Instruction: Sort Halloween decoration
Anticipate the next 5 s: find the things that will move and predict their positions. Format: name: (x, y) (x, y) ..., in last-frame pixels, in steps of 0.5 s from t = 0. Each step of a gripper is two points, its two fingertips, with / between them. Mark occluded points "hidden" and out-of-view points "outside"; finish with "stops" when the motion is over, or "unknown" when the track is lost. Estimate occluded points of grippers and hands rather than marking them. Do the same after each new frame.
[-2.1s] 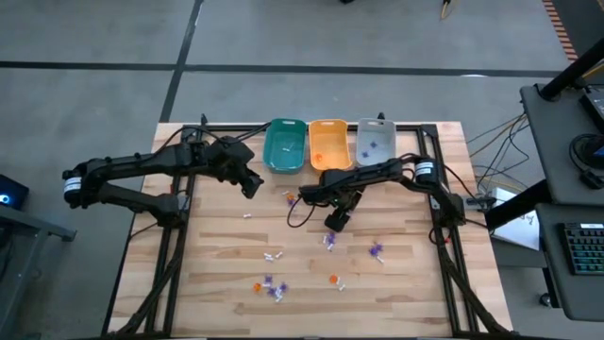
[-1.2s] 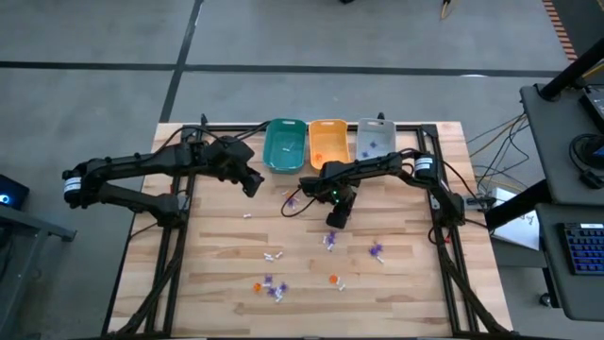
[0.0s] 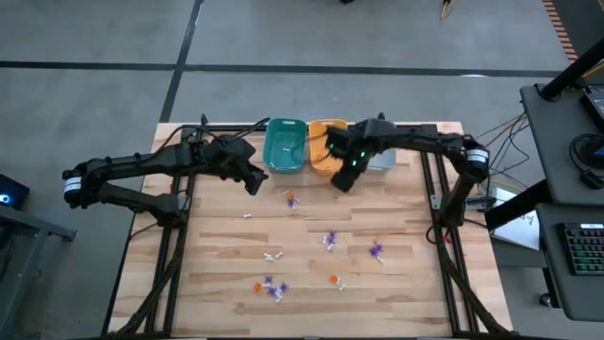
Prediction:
robot's right gripper: (349, 176)/(350, 175) (363, 147)/(364, 147) (346, 163)/(346, 163) (338, 182)/(338, 181) (340, 185)/(340, 184) (331, 188)/(332, 187) (332, 184)/(333, 184) (337, 198)/(337, 198) (336, 198)/(337, 197) (336, 197)/(340, 189) (333, 197)/(337, 191)

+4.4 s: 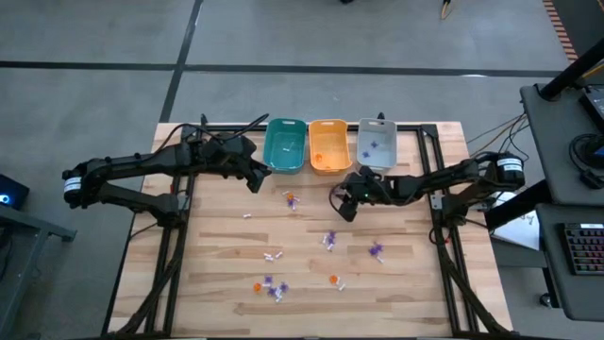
purple toy spider: (334, 191) (334, 192) (333, 193) (331, 191) (322, 191) (322, 191) (322, 191) (322, 191) (322, 191) (322, 191) hidden
robot's left gripper: (267, 168)/(271, 172) (268, 167)/(271, 171) (268, 167)/(272, 171) (268, 167)/(272, 171) (268, 167)/(272, 171) (275, 169)/(278, 174) (292, 182)/(293, 186) (295, 163)/(296, 168) (291, 166)/(292, 170) (297, 173)/(298, 178) (300, 204)/(301, 210)
robot's right gripper: (336, 196)/(340, 189) (333, 197)/(338, 190) (332, 196)/(334, 192) (332, 195)/(332, 195) (332, 194)/(332, 194) (326, 192)/(326, 192) (328, 185)/(328, 185) (330, 182)/(330, 182) (329, 183)/(329, 183) (323, 195)/(323, 195) (316, 195)/(316, 195)

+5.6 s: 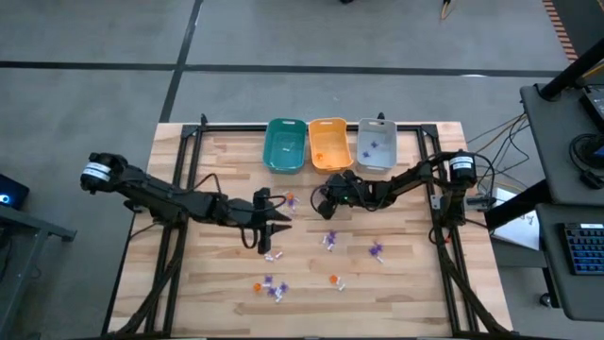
robot's left gripper: (291, 221)/(291, 226) (292, 197)/(293, 202) (295, 174)/(295, 178) (284, 200)/(284, 203) (287, 197)/(287, 202) (310, 199)/(310, 203) (319, 198)/(320, 202) stops
robot's right gripper: (322, 192)/(322, 192) (327, 194)/(327, 194) (328, 194)/(328, 193) (334, 198)/(334, 198) (324, 200)/(324, 200) (327, 197)/(327, 197) (331, 199)/(331, 199) (331, 199)/(331, 199) (330, 198)/(330, 198) stops

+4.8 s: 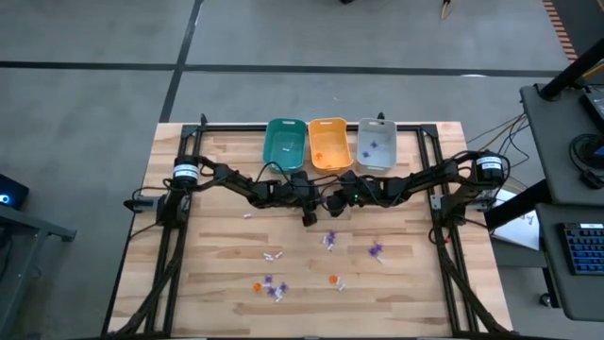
robot's left gripper: (322, 197)/(323, 201) (321, 197)/(322, 201) (321, 197)/(322, 201) (320, 195)/(322, 199) (320, 189)/(321, 194) (315, 178)/(316, 183) (310, 176)/(311, 181) (303, 182)/(304, 186) (278, 196)/(279, 200) (245, 208)/(247, 214) (245, 213)/(247, 221)
robot's right gripper: (328, 197)/(333, 193) (324, 199)/(329, 196) (326, 198)/(326, 198) (328, 196)/(328, 196) (330, 191)/(330, 191) (343, 166)/(343, 166) (376, 136)/(376, 136) (374, 141)/(378, 140) (361, 145)/(367, 142) (353, 153)/(358, 149) (353, 154)/(358, 150)

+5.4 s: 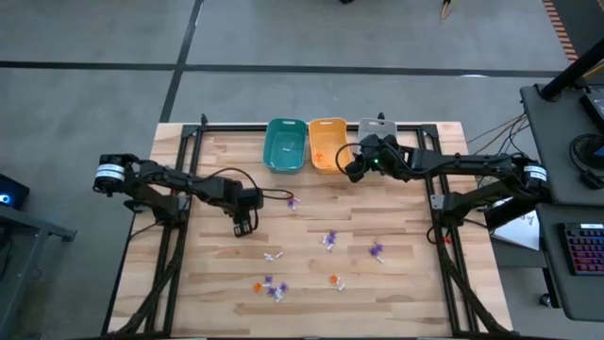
robot's left gripper: (245, 214)/(246, 217) (247, 214)/(247, 214) (259, 197)/(259, 197) (280, 159)/(280, 159) (284, 137)/(284, 137) (283, 141)/(283, 141) (284, 138)/(284, 140) (281, 138)/(282, 142) (291, 142)/(291, 144) (300, 182)/(300, 184) (297, 210)/(297, 212)
robot's right gripper: (353, 154)/(359, 151) (355, 156)/(359, 153) (352, 161)/(356, 158) (346, 177)/(349, 174) (348, 192)/(350, 189) (348, 193)/(350, 190) (349, 192)/(351, 189) (348, 192)/(351, 189) (347, 192)/(350, 188) (338, 208)/(339, 205) (340, 227)/(341, 225)

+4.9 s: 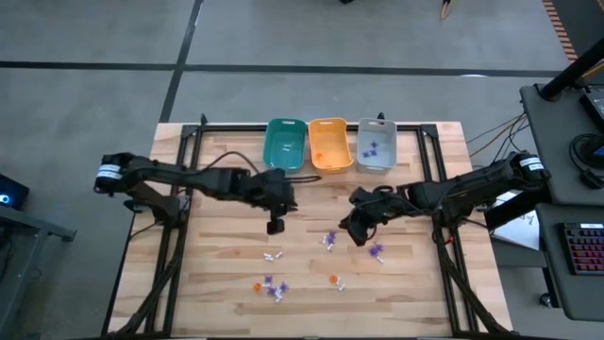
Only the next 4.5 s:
robot's left gripper: (297, 207)/(297, 209) (301, 221)/(301, 224) (315, 229)/(315, 231) (329, 233)/(329, 235) (330, 228)/(330, 230) stops
robot's right gripper: (339, 226)/(341, 224) (343, 236)/(344, 235) (351, 236)/(352, 235) (349, 233)/(350, 231) (341, 232)/(342, 231) (341, 233)/(342, 232) (340, 235)/(341, 233) (343, 234)/(347, 229) (337, 234)/(342, 228) (335, 234)/(340, 229)

